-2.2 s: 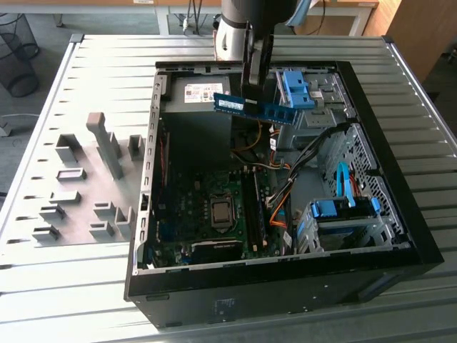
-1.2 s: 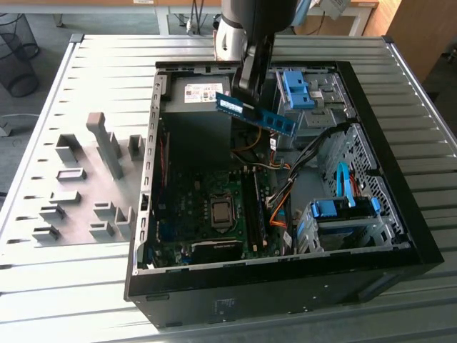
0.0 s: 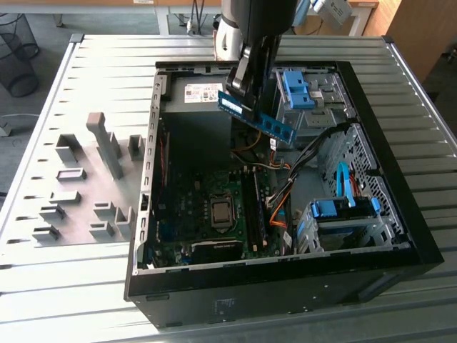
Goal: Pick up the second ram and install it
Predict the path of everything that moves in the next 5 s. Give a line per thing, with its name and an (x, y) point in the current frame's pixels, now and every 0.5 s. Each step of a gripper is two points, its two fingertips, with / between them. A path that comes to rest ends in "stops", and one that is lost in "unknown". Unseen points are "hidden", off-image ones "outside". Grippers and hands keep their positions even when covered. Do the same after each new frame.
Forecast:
blue RAM stick: (256, 118) (256, 119) (256, 121) (256, 123) (256, 126) (255, 130) (255, 134) (255, 137) (254, 140) stops
black robot gripper: (248, 120)/(251, 116) (247, 120)/(251, 117) (247, 122)/(251, 118) (247, 124)/(251, 120) (247, 126)/(252, 123) (247, 129)/(252, 126) (246, 131)/(252, 129) (247, 134)/(253, 131) (247, 136)/(253, 134) stops

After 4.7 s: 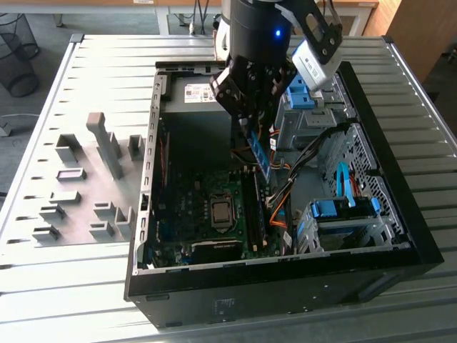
blue RAM stick: (254, 142) (253, 143) (253, 144) (253, 144) (253, 144) (253, 145) (253, 147) (253, 148) (253, 150) stops
black robot gripper: (247, 137)/(253, 135) (247, 138)/(253, 137) (247, 139)/(253, 137) (247, 139)/(253, 137) (247, 139)/(253, 138) (247, 140)/(254, 139) (248, 142)/(254, 140) (248, 143)/(255, 142) (248, 145)/(255, 144) stops

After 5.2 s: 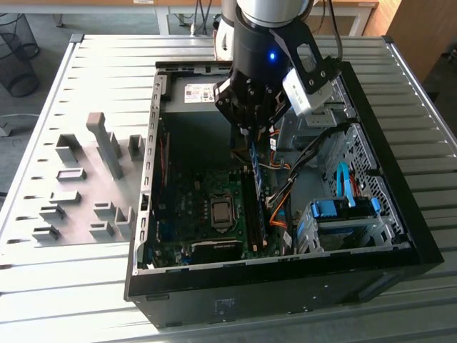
blue RAM stick: (253, 153) (252, 156) (252, 159) (252, 162) (252, 165) (252, 168) (252, 171) (252, 171) (252, 172) (252, 174) (252, 178)
black robot gripper: (248, 148)/(255, 146) (248, 151)/(255, 150) (248, 154)/(255, 153) (248, 157)/(255, 156) (248, 160)/(254, 159) (248, 163)/(254, 162) (248, 166)/(255, 166) (248, 166)/(255, 166) (248, 167)/(255, 167) (248, 169)/(255, 169) (248, 173)/(255, 172)

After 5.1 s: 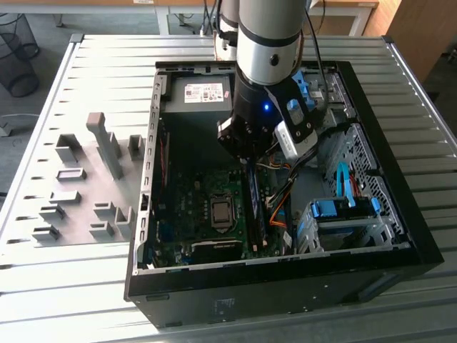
blue RAM stick: (252, 179) (252, 182) (253, 184) (253, 187) (253, 191) (252, 194) (252, 196) (252, 197) (251, 199) stops
black robot gripper: (248, 174)/(255, 173) (249, 177)/(255, 176) (249, 179)/(255, 179) (249, 182)/(256, 182) (249, 185)/(255, 185) (249, 188)/(255, 187) (248, 190)/(255, 189) (248, 192)/(254, 191) (248, 193)/(254, 192) stops

